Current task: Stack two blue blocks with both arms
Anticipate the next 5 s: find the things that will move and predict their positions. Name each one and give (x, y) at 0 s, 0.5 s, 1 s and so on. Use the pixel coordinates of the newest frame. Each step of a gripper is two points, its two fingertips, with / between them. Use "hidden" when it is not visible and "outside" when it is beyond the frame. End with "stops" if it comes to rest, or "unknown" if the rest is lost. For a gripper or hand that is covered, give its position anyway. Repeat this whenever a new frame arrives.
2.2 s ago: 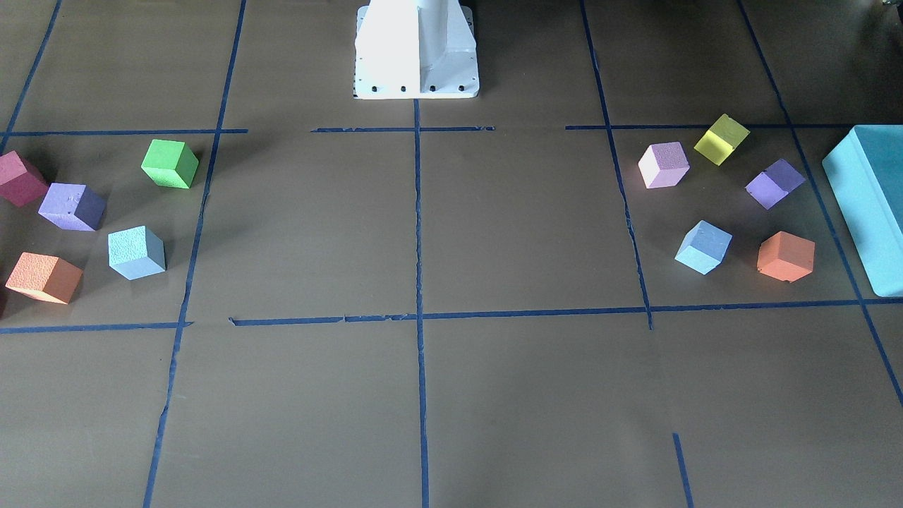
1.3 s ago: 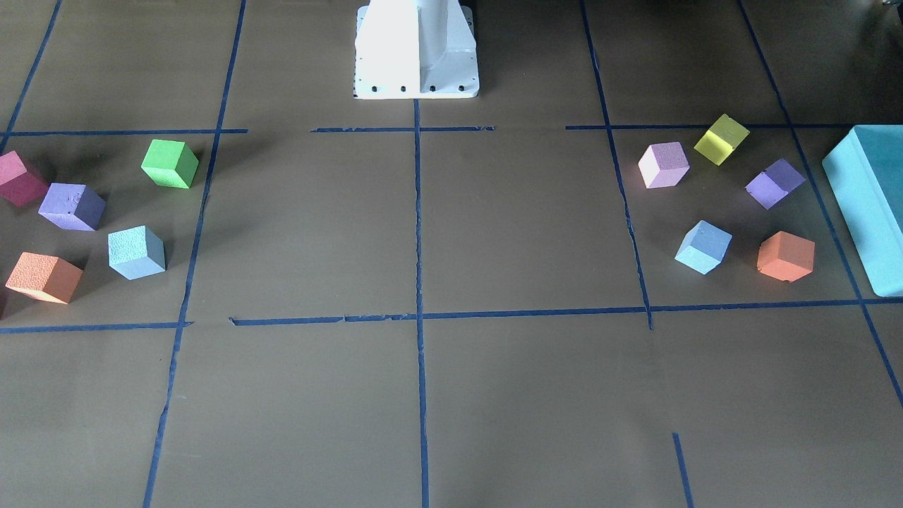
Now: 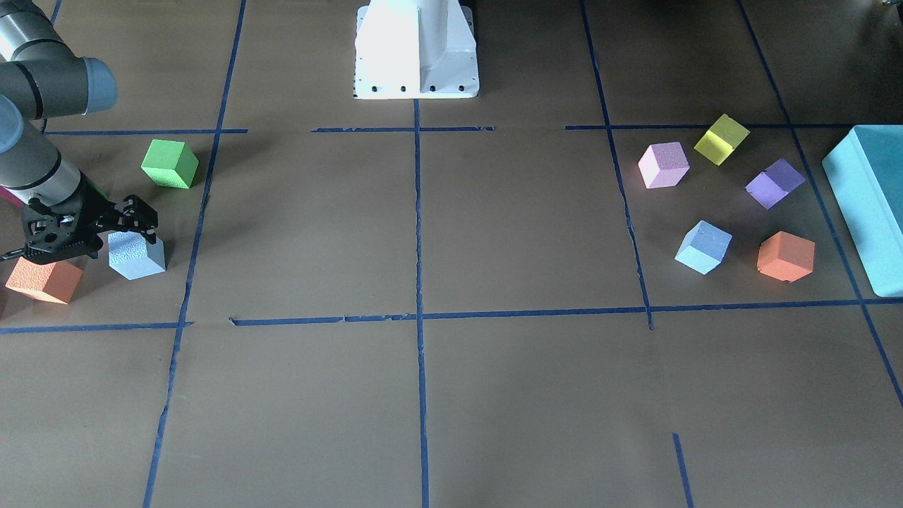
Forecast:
light blue block: (137, 253) (150, 255) (163, 258) (243, 250) (344, 240) (421, 231) stops
robot's left gripper: outside outside outside outside outside outside outside outside outside (886, 186)/(827, 172) (761, 225)/(708, 214)
robot's right gripper: (153, 242)/(99, 255) (162, 251)/(109, 264) (169, 259)/(137, 267) (297, 260)/(265, 263) (414, 244)/(383, 243) (436, 241)/(407, 237) (443, 239)/(397, 235) (356, 259)/(295, 261) (39, 279)/outside outside outside

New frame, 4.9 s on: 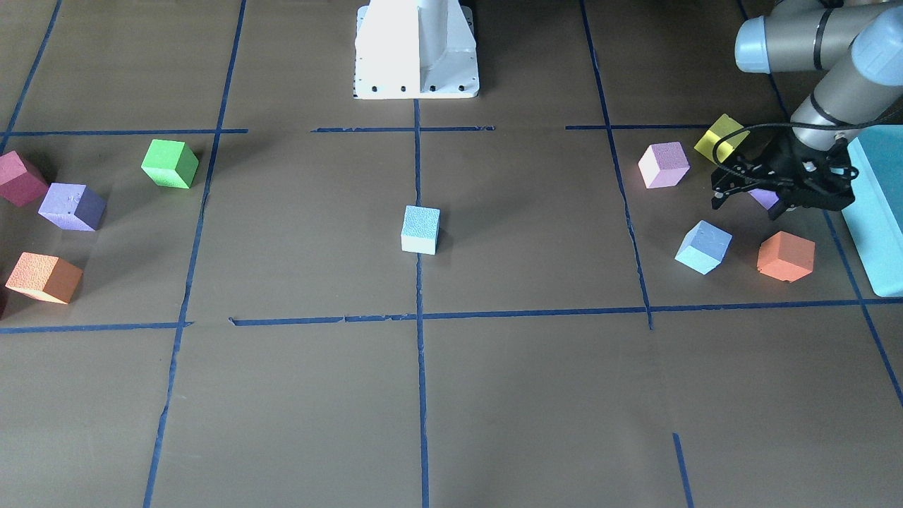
light blue block: (703, 247) (703, 247) (703, 247) (703, 247) (703, 247) (655, 241) (562, 228) (485, 217) (420, 206) stops
robot's left gripper: (772, 215)/(719, 205) (740, 247)/(690, 232) (740, 251)/(691, 232) (736, 257)/(689, 238) (723, 261)/(679, 244) (703, 258)/(674, 248) (600, 246)/(568, 244) (479, 214)/(447, 215) (429, 212)/(398, 213) (434, 216)/(404, 217) (438, 216)/(406, 217)

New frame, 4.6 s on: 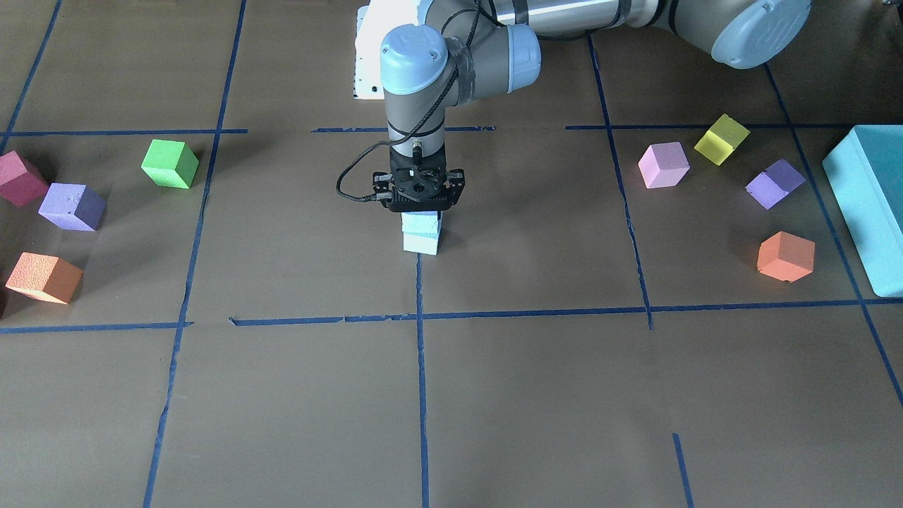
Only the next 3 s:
robot's left gripper: (436, 216)/(406, 217) (441, 215)/(402, 216) (477, 213)/(422, 211) (691, 215)/(631, 205) outside/(859, 173) outside/(901, 145) outside/(902, 144)

